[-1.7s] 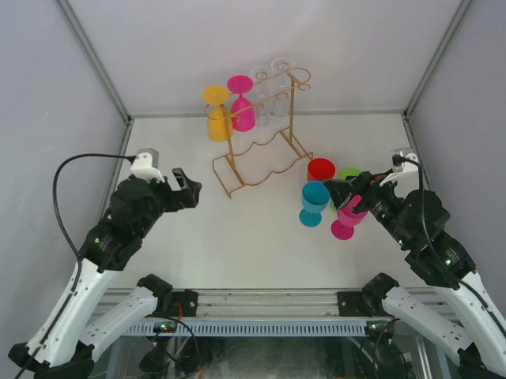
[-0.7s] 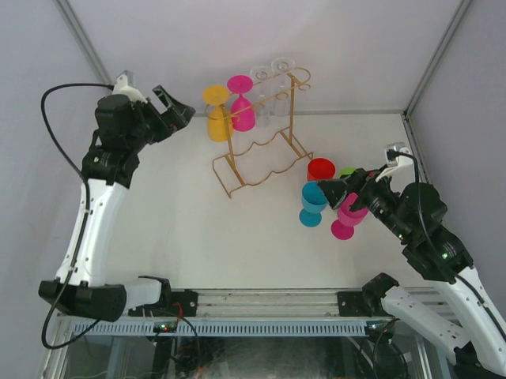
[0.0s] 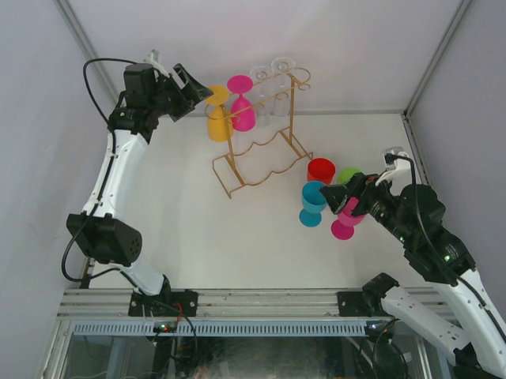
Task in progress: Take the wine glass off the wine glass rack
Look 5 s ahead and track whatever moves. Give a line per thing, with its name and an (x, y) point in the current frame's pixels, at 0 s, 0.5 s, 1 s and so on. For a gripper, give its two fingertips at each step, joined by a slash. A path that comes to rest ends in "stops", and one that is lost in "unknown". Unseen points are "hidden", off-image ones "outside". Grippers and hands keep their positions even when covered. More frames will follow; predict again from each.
yellow wine glass: (219, 115) (219, 115) (218, 115) (215, 111) (214, 105) (215, 99) (214, 98) (207, 96) (190, 124) (202, 178) (240, 209)
robot's left gripper: (194, 105)/(211, 92) (203, 103)/(211, 95) (206, 95)/(209, 91) (207, 94)/(208, 94) (206, 90)/(206, 90) (203, 78)/(203, 78) (200, 79)/(200, 79) (196, 80)/(196, 80) (180, 106)/(180, 106) (177, 165)/(177, 165) (234, 213)/(234, 213)
robot's right gripper: (321, 186)/(343, 183) (318, 188)/(340, 184) (318, 189)/(340, 186) (319, 190)/(341, 186) (320, 191)/(343, 188) (321, 191)/(344, 188) (322, 191)/(345, 188) (322, 191)/(345, 188) (322, 191)/(345, 188) (308, 188)/(328, 185) (275, 193)/(285, 194)

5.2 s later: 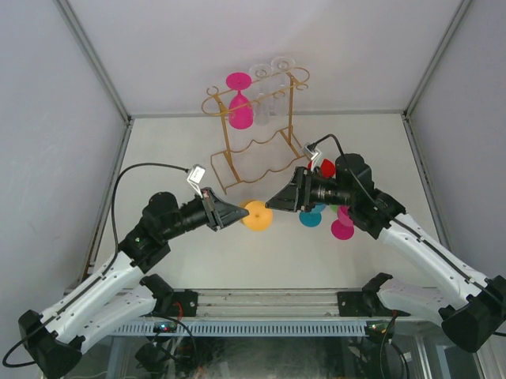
yellow wine glass: (255, 215) (261, 214) (266, 209) (265, 202) (261, 205) (269, 216) (277, 228) (282, 234) (283, 231) (284, 227) (291, 228)
robot's left gripper: (247, 212)/(247, 212) (251, 210)/(251, 210) (255, 213)/(258, 215) (265, 215)/(265, 215) (259, 240)/(259, 240) (263, 266)/(263, 266) (262, 269)/(262, 269) (259, 268)/(259, 268) (256, 265)/(256, 265) (253, 237)/(254, 272) (219, 204)/(244, 225)
robot's right gripper: (267, 203)/(273, 203) (265, 209)/(266, 209) (271, 204)/(271, 204) (273, 203)/(273, 203) (303, 173)/(311, 172) (296, 184)/(303, 185) (285, 200)/(289, 202) (283, 212)/(283, 212) (282, 216)/(282, 216) (284, 212)/(284, 212) (287, 221)/(287, 221)

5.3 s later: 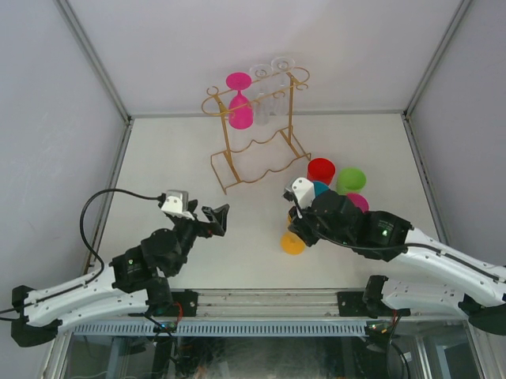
robot's left gripper: (198, 200)/(226, 204) (189, 203)/(216, 199) (192, 203)/(219, 200) (191, 203)/(219, 201) (189, 202)/(216, 199) (184, 194)/(212, 190) (165, 158)/(193, 150) (185, 91)/(209, 85) (204, 70)/(224, 63) (211, 71)/(229, 66) (212, 78)/(228, 74)
robot's right gripper: (290, 227)/(290, 227) (294, 229)/(295, 229) (297, 221)/(297, 221) (294, 221)/(296, 220) (291, 218)/(297, 215) (293, 204)/(305, 197) (301, 197)/(321, 189) (310, 197)/(330, 191) (311, 203)/(330, 198) (308, 205)/(327, 200) (306, 206)/(325, 201)

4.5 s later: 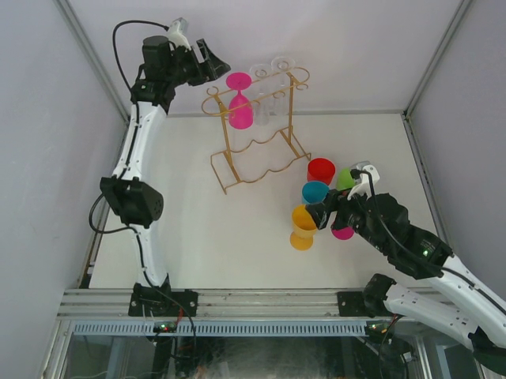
pink wine glass: (240, 102) (240, 102) (241, 102) (244, 108) (247, 115) stops
gold wire wine glass rack: (259, 130) (259, 130) (259, 130) (262, 134) (266, 137) stops
robot's left gripper: (212, 71)/(229, 67) (211, 79)/(228, 75) (213, 90)/(229, 88) (216, 101)/(231, 100) (223, 118)/(238, 119) (211, 111)/(232, 111) (224, 88)/(241, 85) (232, 87)/(243, 84) (235, 88)/(242, 86) (236, 90)/(240, 89) (235, 92)/(240, 90)

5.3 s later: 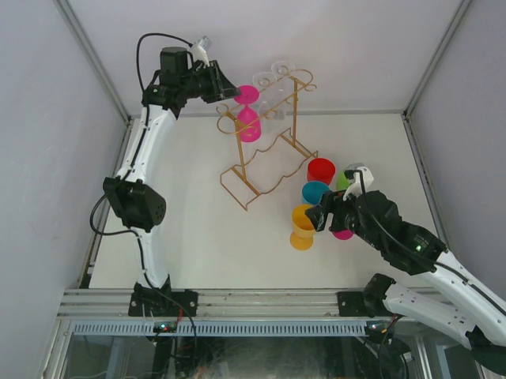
pink wine glass: (248, 115) (240, 104) (237, 99) (235, 96) (230, 92) (218, 90) (187, 119) (189, 175) (226, 212) (247, 219) (255, 215)
robot's left gripper: (236, 94)/(240, 92) (238, 88)/(238, 88) (238, 83)/(238, 83) (233, 76)/(233, 76) (227, 74)/(227, 74) (213, 68)/(213, 68) (165, 99)/(165, 99) (183, 171)/(183, 171) (223, 211)/(223, 211) (242, 215)/(242, 215) (245, 213)/(245, 214)
robot's right gripper: (307, 210)/(327, 206) (308, 211)/(328, 207) (308, 212)/(328, 208) (308, 212)/(328, 208) (308, 212)/(328, 208) (308, 212)/(328, 208) (311, 208)/(330, 204) (297, 200)/(313, 195) (268, 207)/(279, 203) (258, 218)/(262, 217) (258, 218)/(258, 218)

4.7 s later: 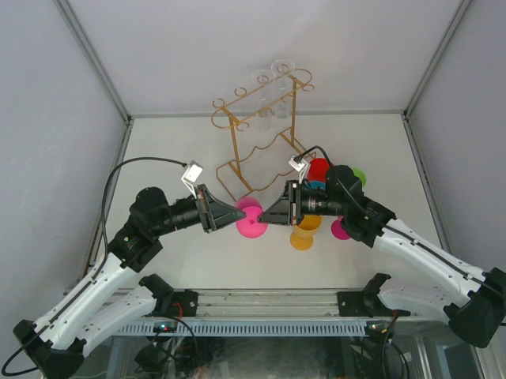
pink wine glass: (251, 218) (259, 213) (262, 209) (260, 208) (257, 215) (263, 228) (269, 238) (273, 243) (275, 248) (275, 252) (274, 256)
robot's left gripper: (244, 214)/(244, 214) (251, 222)/(253, 224) (255, 224)/(256, 226) (257, 223)/(257, 223) (251, 248)/(251, 248) (245, 269)/(245, 269) (245, 275)/(245, 275) (245, 277)/(245, 277) (245, 275)/(245, 275) (244, 266)/(242, 276) (242, 263)/(237, 286)
robot's right gripper: (258, 219)/(259, 218) (262, 214)/(262, 214) (266, 213)/(266, 213) (266, 215)/(266, 215) (297, 188)/(306, 184) (298, 194)/(303, 194) (285, 217)/(284, 215) (287, 230)/(286, 229) (286, 232)/(285, 232) (287, 239)/(287, 239) (284, 251)/(284, 251)

